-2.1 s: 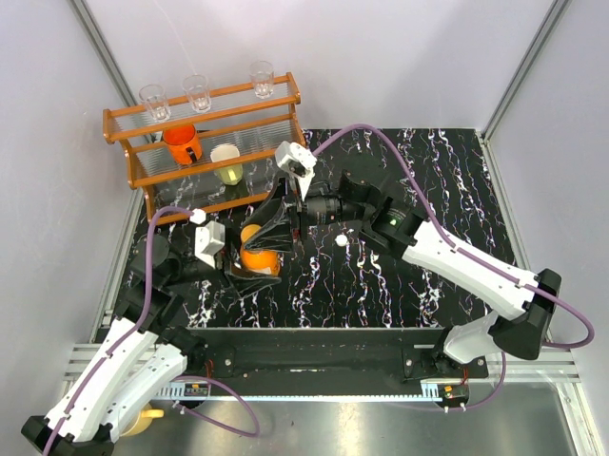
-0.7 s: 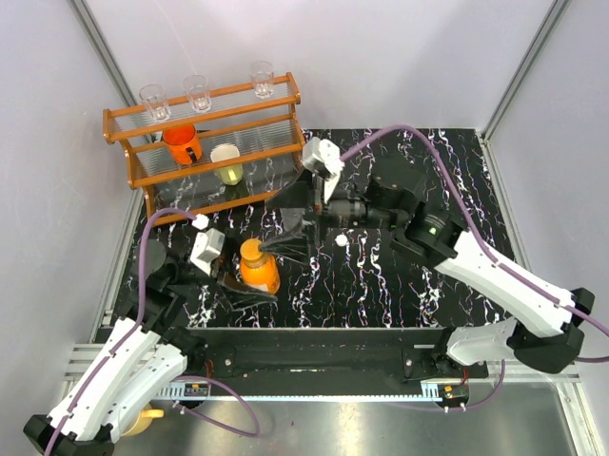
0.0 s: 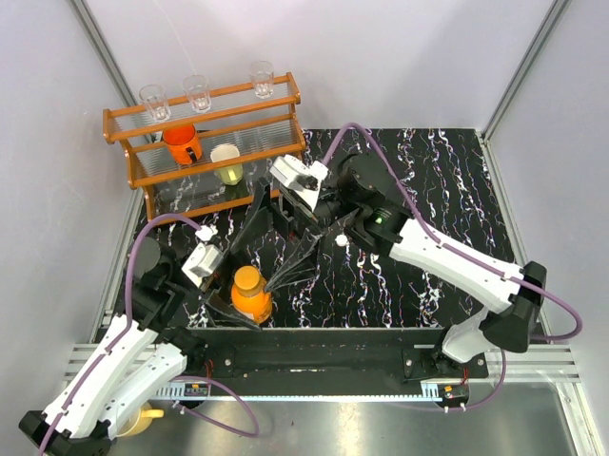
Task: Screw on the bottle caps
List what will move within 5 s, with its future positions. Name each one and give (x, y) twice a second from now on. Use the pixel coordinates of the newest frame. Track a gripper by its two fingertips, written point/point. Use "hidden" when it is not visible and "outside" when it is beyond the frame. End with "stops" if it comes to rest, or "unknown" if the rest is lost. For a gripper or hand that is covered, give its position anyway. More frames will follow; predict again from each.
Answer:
orange juice bottle: (251, 296) (252, 296) (250, 296) (251, 296) (252, 291) (254, 279) (255, 254) (254, 246) (251, 269) (250, 283) (253, 280)
robot's left gripper: (278, 297)/(263, 325) (278, 297)/(264, 325) (278, 296)/(263, 325) (278, 296)/(264, 324) (278, 293)/(265, 322) (279, 280)/(271, 309) (274, 247)/(279, 271) (264, 235)/(275, 255) (278, 268)/(273, 297) (278, 283)/(267, 311) (280, 279)/(271, 307)
robot's right gripper: (263, 288)/(232, 250) (266, 290)/(234, 261) (257, 287)/(232, 264) (255, 291)/(232, 271) (245, 286)/(232, 273) (243, 276)/(233, 261) (235, 236)/(238, 223) (229, 223)/(250, 206) (278, 242)/(282, 201) (264, 276)/(245, 240) (252, 280)/(232, 250)

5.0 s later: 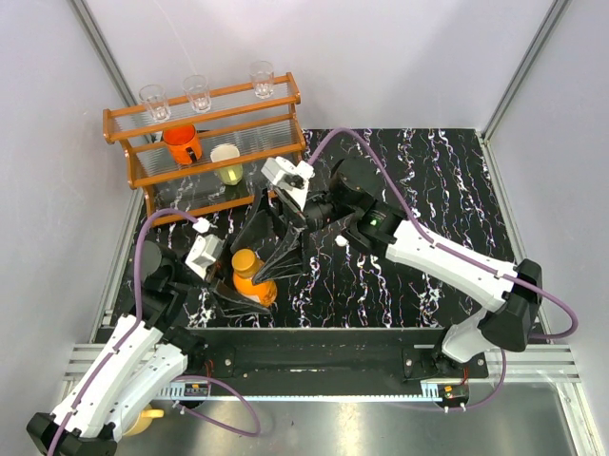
orange juice bottle: (253, 280) (255, 278) (255, 257) (255, 250) (254, 250) (254, 251) (254, 251) (269, 245) (262, 254) (232, 260) (210, 261)
robot's left gripper: (280, 280)/(271, 307) (281, 276)/(274, 304) (278, 253)/(280, 278) (275, 244)/(280, 269) (275, 245)/(280, 269) (275, 246)/(279, 270) (274, 247)/(279, 271) (262, 235)/(274, 270) (214, 198)/(243, 230) (199, 198)/(232, 219) (193, 196)/(228, 215)
robot's right gripper: (252, 280)/(232, 250) (239, 272)/(231, 256) (231, 248)/(233, 229) (233, 252)/(240, 226) (233, 253)/(242, 223) (239, 247)/(245, 222) (238, 247)/(242, 228) (252, 240)/(258, 222) (254, 245)/(261, 230) (213, 250)/(219, 238) (198, 257)/(202, 244)

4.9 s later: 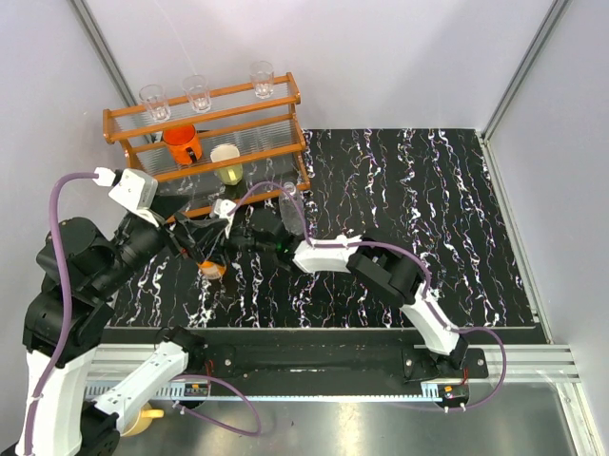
orange juice bottle: (210, 260) (209, 270) (210, 273) (211, 273) (211, 273) (211, 273) (211, 273) hidden hidden hidden hidden
robot's left gripper: (192, 196)/(227, 216) (197, 194)/(232, 212) (199, 193)/(233, 211) (198, 194)/(233, 211) (205, 193)/(239, 210) (286, 236)/(304, 256) (332, 222)/(343, 235) (341, 225)/(346, 232) (339, 232)/(342, 237) (340, 235)/(343, 239) (343, 238)/(343, 238)
robot's right gripper: (197, 254)/(201, 241) (199, 266)/(201, 253) (202, 275)/(204, 256) (208, 286)/(211, 257) (234, 263)/(245, 229) (365, 234)/(393, 221) (391, 229)/(414, 231) (394, 228)/(416, 238) (391, 221)/(410, 231) (389, 221)/(408, 231) (386, 223)/(405, 231)

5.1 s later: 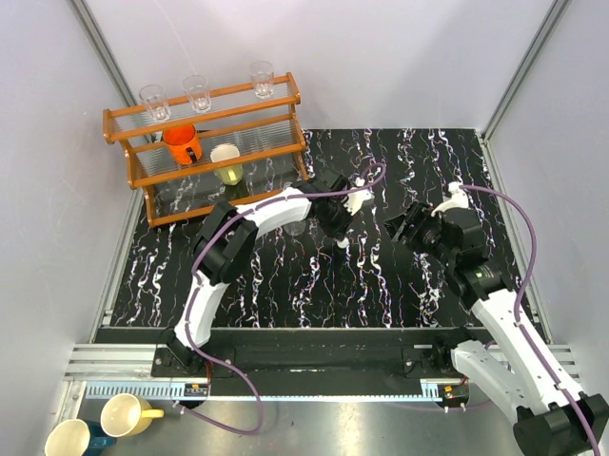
white bottle cap: (343, 242) (337, 190) (339, 183) (338, 181) (340, 184) (342, 184) (343, 184) (343, 184) (342, 184) (340, 184) (364, 193)
robot's left gripper: (343, 239)/(343, 239) (346, 155)/(346, 155) (341, 181)/(341, 181) (342, 178)/(342, 178) (344, 180)/(344, 180) (345, 181)/(345, 181) (345, 181)/(345, 181) (346, 182)/(346, 182) (344, 182)/(344, 182) (343, 182)/(343, 182) (302, 156)/(309, 152)
robot's right gripper: (385, 223)/(404, 230) (376, 222)/(395, 200) (355, 212)/(369, 178) (342, 202)/(359, 171) (338, 191)/(354, 165) (332, 186)/(341, 172) (335, 191)/(350, 169) (336, 189)/(346, 173) (335, 189)/(347, 171) (336, 188)/(344, 175) (353, 197)/(362, 185)

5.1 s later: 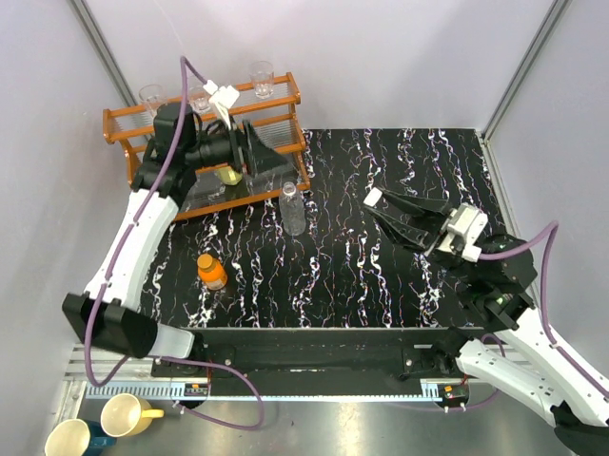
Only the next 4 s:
white bottle cap: (372, 197) (368, 197) (362, 196) (362, 195) (372, 196) (383, 198) (382, 201) (376, 209) (371, 217)
clear plastic bottle: (292, 210) (292, 210) (292, 210) (294, 212) (301, 238) (302, 267) (310, 276) (317, 274) (323, 272)
robot's left gripper: (273, 154)/(289, 161) (271, 189)/(291, 201) (277, 183)/(298, 196) (291, 184)/(298, 189) (333, 216)/(337, 224) (336, 248)/(340, 256) (333, 245)/(343, 270) (310, 251)/(317, 281) (293, 255)/(301, 282)
robot's right gripper: (364, 201)/(373, 188) (361, 202)/(370, 190) (356, 200)/(364, 189) (356, 199)/(365, 188) (366, 201)/(375, 190) (375, 202)/(385, 191) (378, 204)/(387, 193) (377, 206)/(387, 196) (366, 223)/(374, 217)

